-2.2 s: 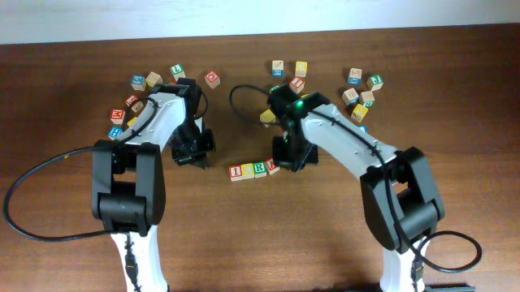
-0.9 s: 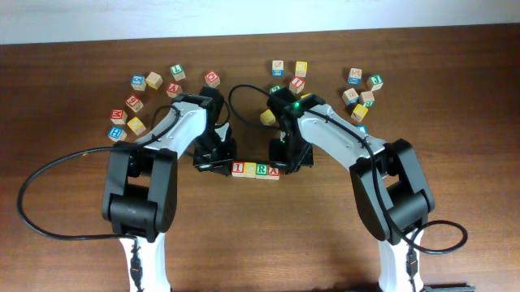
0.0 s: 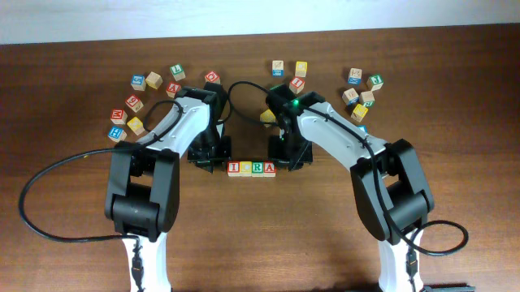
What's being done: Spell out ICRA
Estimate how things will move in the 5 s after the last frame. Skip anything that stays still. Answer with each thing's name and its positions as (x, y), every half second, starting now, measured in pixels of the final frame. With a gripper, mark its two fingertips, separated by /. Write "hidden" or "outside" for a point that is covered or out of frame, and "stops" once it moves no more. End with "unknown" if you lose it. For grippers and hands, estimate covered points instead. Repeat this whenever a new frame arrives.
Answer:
robot's left gripper: (214, 172)/(220, 171) (216, 172)/(216, 172) (223, 173)/(223, 173) (224, 174)/(226, 174) (219, 176)/(222, 175) (183, 154)/(192, 152) (133, 204)/(178, 188) (129, 217)/(174, 200) stops
robot's right gripper: (277, 168)/(284, 169) (280, 169)/(287, 169) (276, 167)/(280, 167) (278, 167)/(285, 168) (283, 170)/(292, 170) (305, 148)/(334, 150) (344, 186)/(390, 190) (338, 183)/(384, 187) (337, 190)/(383, 194) (379, 181)/(426, 195) (393, 157)/(435, 165)

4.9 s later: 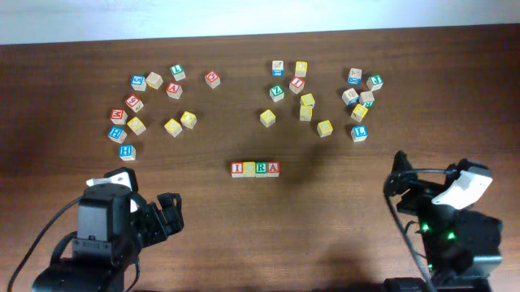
robot's left gripper: (129, 218)/(174, 201) (129, 218)/(174, 201) (129, 218)/(174, 201) (129, 218)/(174, 201) (129, 218)/(174, 201) (129, 218)/(174, 201) (129, 218)/(174, 201) (129, 218)/(174, 201) (127, 213)/(172, 196) (135, 181)/(181, 182) (139, 176)/(184, 180)
robot's right gripper: (399, 152)/(442, 162) (387, 165)/(428, 170) (367, 170)/(408, 169) (362, 175)/(402, 174) (366, 175)/(409, 173) stops

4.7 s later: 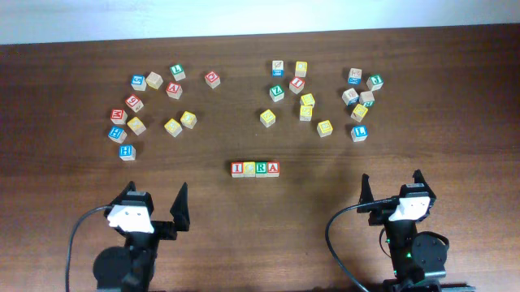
robot's left gripper: (135, 184)/(180, 184) (135, 178)/(180, 179) (133, 187)/(177, 184) (121, 190)/(165, 183) (122, 190)/(167, 184) (118, 191)/(162, 184) stops

